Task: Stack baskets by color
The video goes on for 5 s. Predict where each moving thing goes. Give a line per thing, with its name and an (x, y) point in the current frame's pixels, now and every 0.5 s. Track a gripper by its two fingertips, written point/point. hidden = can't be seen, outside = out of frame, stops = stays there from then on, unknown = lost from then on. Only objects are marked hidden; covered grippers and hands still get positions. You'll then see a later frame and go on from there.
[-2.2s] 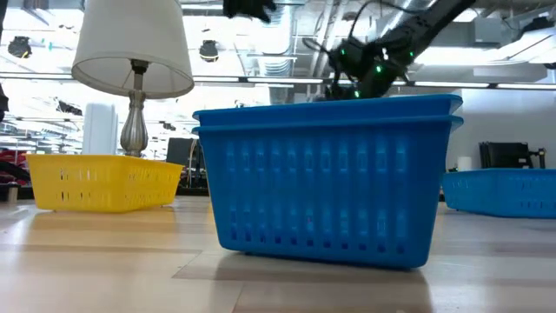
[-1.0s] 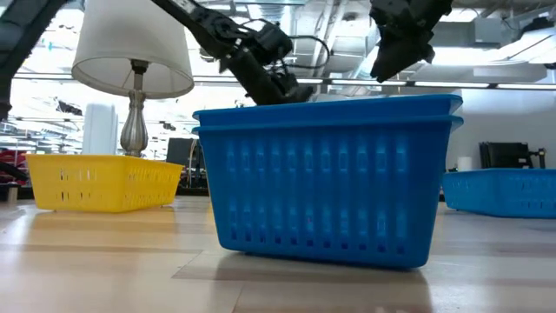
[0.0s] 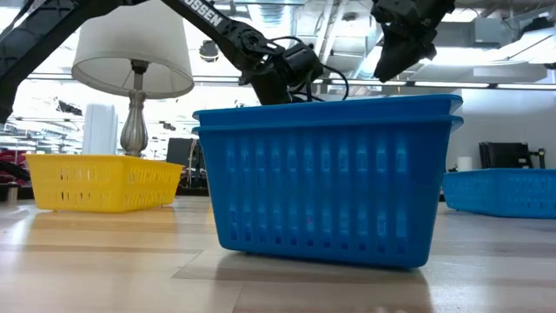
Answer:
robot's left gripper: (300, 168)/(310, 167) (293, 172)/(303, 171) (296, 160)/(306, 160) (288, 160)/(287, 165) (296, 160)/(288, 167) (298, 173)/(289, 180) (302, 175)/(295, 182) (300, 127)/(297, 131) (286, 110)/(283, 111) (291, 110)/(287, 111) (299, 140)/(292, 147)
robot's right gripper: (376, 76)/(382, 81) (378, 77)/(384, 83) (380, 78)/(386, 83) (385, 81)/(390, 86) (386, 80)/(391, 85) (387, 78)/(392, 83) (388, 78)/(393, 83) (387, 112)/(396, 110) (377, 169)/(387, 169) (356, 157)/(364, 159) (388, 55)/(394, 65)

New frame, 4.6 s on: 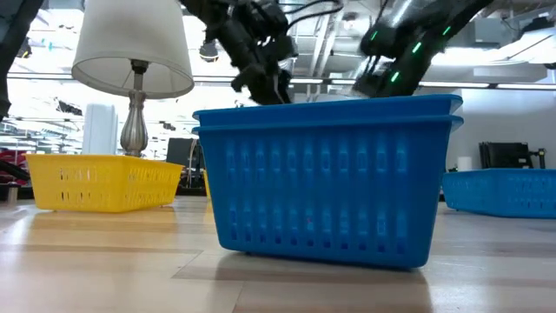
yellow slotted basket: hidden hidden hidden hidden hidden hidden (308, 109) (241, 106) (236, 161) (234, 175) (235, 178)
robot's left gripper: (294, 117)/(288, 119) (299, 145)/(292, 151) (297, 162)/(285, 167) (300, 176)/(289, 182) (302, 177)/(298, 179) (308, 174)/(308, 174) (313, 96)/(313, 96) (248, 91)/(248, 91) (239, 146)/(239, 146) (238, 154)/(238, 154) (242, 155)/(242, 155)
robot's right gripper: (361, 139)/(370, 142) (393, 46)/(399, 56) (397, 54)/(402, 64) (393, 62)/(398, 72) (393, 57)/(398, 67) (392, 48)/(396, 60) (390, 54)/(396, 63) (394, 59)/(400, 67) stops

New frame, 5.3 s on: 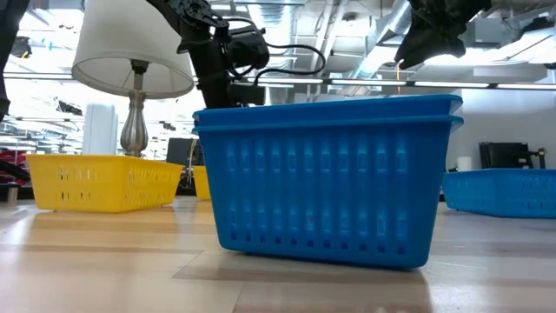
yellow slotted basket: (105, 183) (105, 183) (105, 183) (105, 183) (105, 183) (109, 183) (161, 152) (222, 114) (243, 113) (243, 129) (238, 145)
robot's left gripper: (238, 155)/(236, 159) (197, 105)/(202, 106) (137, 79)/(149, 82) (78, 113)/(96, 124) (71, 167)/(91, 175) (76, 183)/(80, 184) (153, 151)/(153, 151) (225, 101)/(225, 101) (242, 104)/(242, 104) (241, 122)/(241, 122) (238, 140)/(238, 140)

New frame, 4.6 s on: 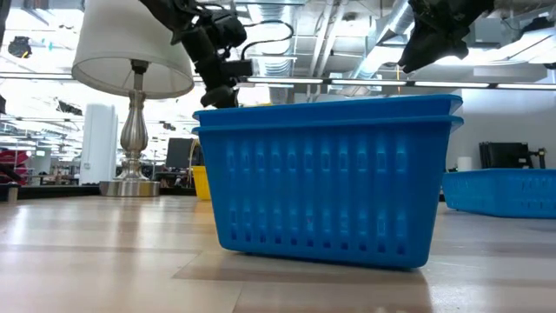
yellow slotted basket: (243, 130) (237, 149) (233, 161) (235, 163) (235, 165) (235, 176) stops
blue slotted basket: (506, 192) (506, 192) (506, 192) (506, 192) (506, 192) (506, 192) (506, 192) (506, 192) (501, 192) (425, 190) (406, 190)
robot's left gripper: (240, 123)/(240, 123) (239, 141)/(239, 141) (240, 141)/(240, 141) (240, 141)/(239, 141) (247, 135)/(244, 139) (244, 151)/(244, 151) (261, 130)/(261, 130) (287, 96)/(289, 97) (301, 90)/(303, 88) (295, 97)/(297, 96) (329, 122)/(333, 120)
robot's right gripper: (399, 64)/(404, 71) (399, 64)/(404, 71) (399, 64)/(405, 71) (399, 64)/(405, 71) (399, 64)/(405, 72) (399, 64)/(405, 72) (408, 73)/(415, 80) (477, 152)/(489, 154) (506, 179)/(519, 176) (364, 157)/(373, 159) (392, 94)/(401, 103)

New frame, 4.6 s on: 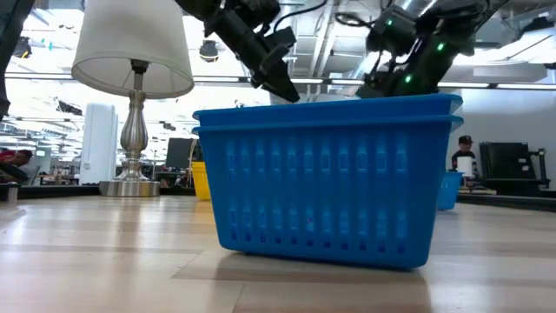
blue slotted basket: (407, 190) (406, 190) (405, 190) (405, 190) (401, 180) hidden (306, 12) (337, 14) (354, 42) (346, 70) (341, 110)
robot's left gripper: (294, 101)/(297, 100) (336, 128)/(343, 126) (351, 156)/(362, 158) (354, 174)/(360, 176) (361, 168)/(361, 168) (304, 105)/(304, 105) outside outside (277, 28)/(277, 28) (254, 72)/(254, 72) (234, 82)/(242, 79)
robot's right gripper: (365, 148)/(374, 151) (396, 87)/(405, 97) (402, 88)/(410, 97) (410, 92)/(417, 99) (411, 92)/(418, 99) (426, 93)/(436, 99) (434, 96)/(444, 100) (446, 109)/(455, 112) (456, 123)/(464, 125) stops

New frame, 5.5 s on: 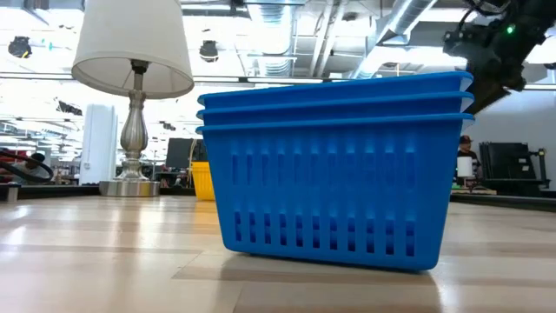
robot's left gripper: (243, 16)/outside outside outside (115, 33)/(113, 13) (94, 58)/(74, 32) outside outside outside stops
robot's right gripper: (451, 118)/(458, 120) (432, 23)/(435, 33) (440, 30)/(442, 43) (435, 54)/(434, 68) (431, 84)/(433, 95) stops

